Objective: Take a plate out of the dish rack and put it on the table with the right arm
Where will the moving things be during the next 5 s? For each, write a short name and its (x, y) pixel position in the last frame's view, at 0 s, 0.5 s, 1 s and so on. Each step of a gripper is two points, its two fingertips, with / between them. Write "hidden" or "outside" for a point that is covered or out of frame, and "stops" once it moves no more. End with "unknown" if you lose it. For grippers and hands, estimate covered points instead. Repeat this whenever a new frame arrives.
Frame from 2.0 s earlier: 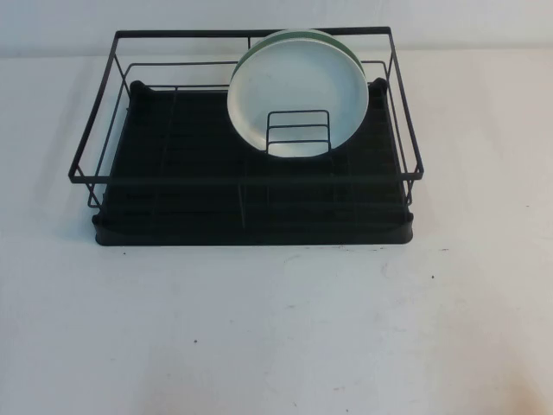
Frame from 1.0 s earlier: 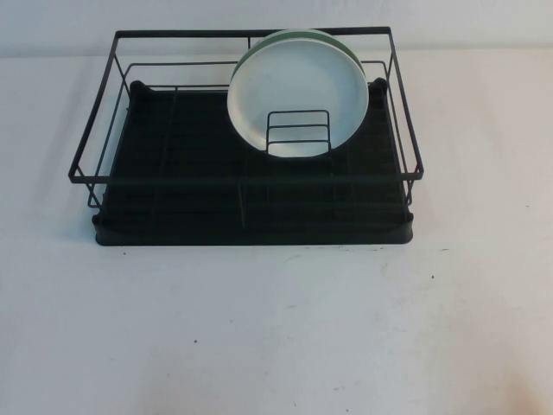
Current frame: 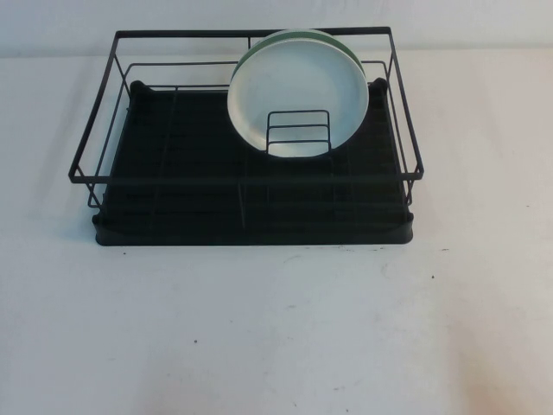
white plate: (298, 98) (298, 98) (298, 98) (298, 98) (298, 98) (298, 98) (295, 90) (292, 82) (289, 73) (287, 151) (284, 228)
robot's right gripper: outside outside (500, 102)/(500, 102) (351, 60)/(353, 59) (322, 60)/(338, 41) (328, 65)/(345, 45) (330, 75)/(345, 57) (337, 68)/(340, 63) (337, 43)/(341, 39) outside (382, 163)/(386, 161)

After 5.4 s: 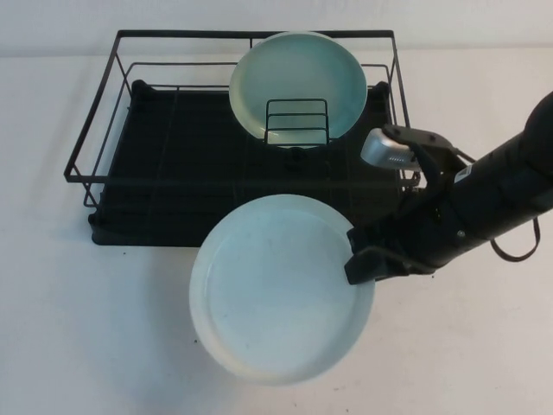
white plate: (282, 290) (279, 296) (277, 303) (275, 308) stops
robot's right gripper: (353, 273)/(358, 273) (346, 292)/(350, 293) (344, 287)/(355, 288) (345, 276)/(363, 277) (440, 254)/(440, 253) outside outside outside outside outside outside

